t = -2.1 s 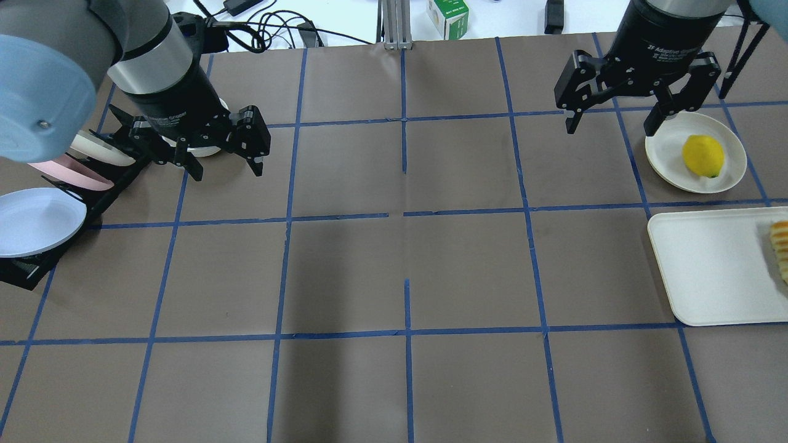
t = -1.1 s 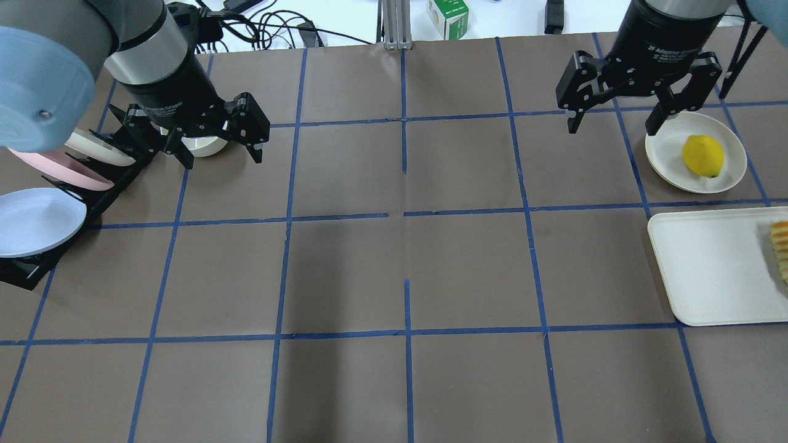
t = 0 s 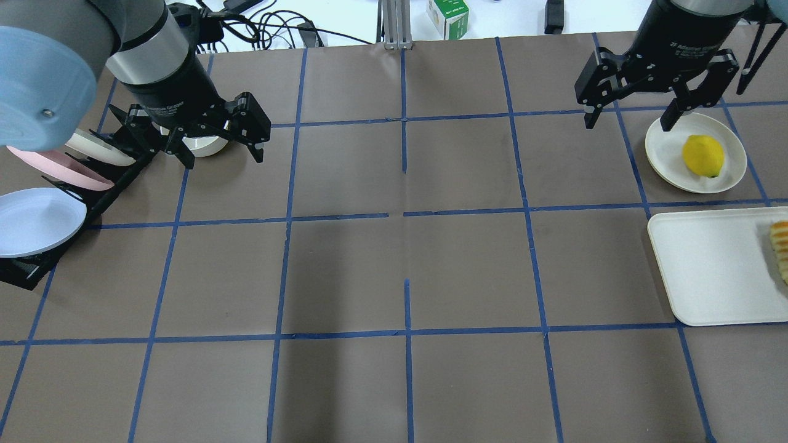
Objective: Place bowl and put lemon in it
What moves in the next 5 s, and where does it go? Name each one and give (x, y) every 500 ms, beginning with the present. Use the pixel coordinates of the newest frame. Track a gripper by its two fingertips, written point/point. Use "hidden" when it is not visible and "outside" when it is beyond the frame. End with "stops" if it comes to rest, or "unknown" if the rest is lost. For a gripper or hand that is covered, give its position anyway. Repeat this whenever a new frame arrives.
yellow lemon: (703, 155) (703, 155) (703, 155) (703, 155) (703, 155) (703, 155) (703, 155) (703, 155) (703, 155) (708, 151) (723, 140)
robot's left gripper: (196, 163)/(258, 157) (195, 163)/(258, 156) (195, 162)/(257, 156) (195, 162)/(258, 156) (194, 161)/(257, 155) (194, 161)/(257, 155) (186, 150)/(245, 145) (149, 112)/(197, 112) (142, 105)/(184, 108) (154, 117)/(192, 119) (159, 124)/(196, 124)
robot's right gripper: (591, 124)/(661, 127) (597, 122)/(667, 123) (644, 117)/(711, 110) (707, 120)/(766, 109) (739, 122)/outside (719, 139)/(766, 128) (703, 152)/(747, 144) (693, 159)/(735, 154) (689, 162)/(730, 157) (697, 159)/(725, 156) (714, 143)/(745, 140)

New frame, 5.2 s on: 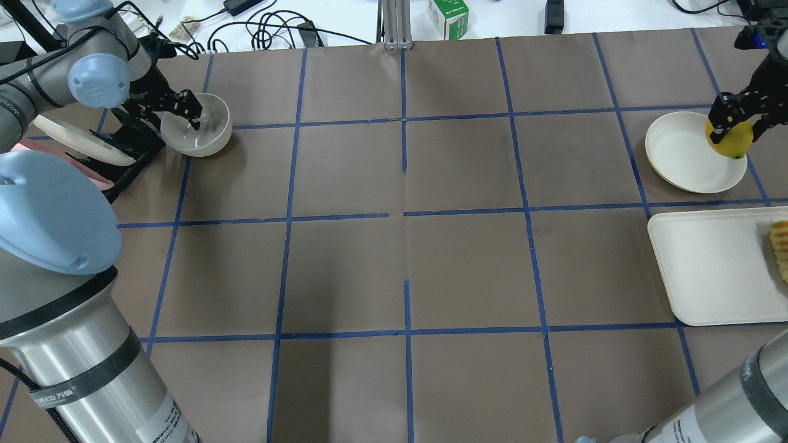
white bowl: (196, 126) (207, 124) (219, 122) (251, 124) (331, 143) (380, 165) (391, 174) (402, 183) (409, 190) stops
yellow lemon: (730, 135) (699, 125) (668, 114) (636, 105) (603, 112) (572, 124) (547, 128) (521, 133) (485, 142) (435, 156) (413, 176)
robot's left gripper: (161, 126)/(196, 125) (178, 127)/(182, 127) (178, 125)/(178, 125) (218, 126)/(218, 126) (307, 147)/(307, 147) (349, 176)/(349, 176) (369, 189)/(369, 189) (370, 196)/(371, 195) (326, 182)/(363, 176) (247, 148)/(297, 143) (205, 131)/(263, 129)
robot's right gripper: (716, 139)/(749, 138) (675, 123)/(712, 125) (635, 117)/(674, 118) (620, 107)/(658, 110) (574, 115)/(614, 118) (556, 134)/(595, 136) (547, 135)/(585, 138) (522, 134)/(560, 137) (465, 146)/(499, 149) (421, 158)/(453, 161) (397, 178)/(427, 180)

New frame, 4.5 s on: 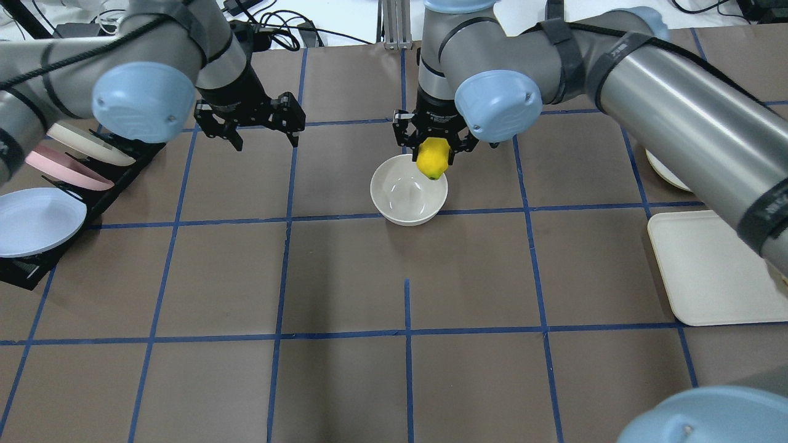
yellow lemon: (433, 156) (412, 177) (413, 190) (414, 199) stops
robot's left gripper: (246, 147)/(296, 143) (205, 131)/(262, 129) (199, 135)/(258, 133) (199, 137)/(258, 135) stops
robot's right gripper: (420, 159)/(451, 161) (397, 178)/(426, 180) (398, 190)/(427, 192) (400, 201)/(431, 203) (396, 180)/(441, 183) (462, 135)/(514, 141) (527, 134)/(588, 138) (541, 149)/(605, 149) (559, 153)/(624, 150) (563, 150)/(630, 150) (554, 156)/(622, 158)

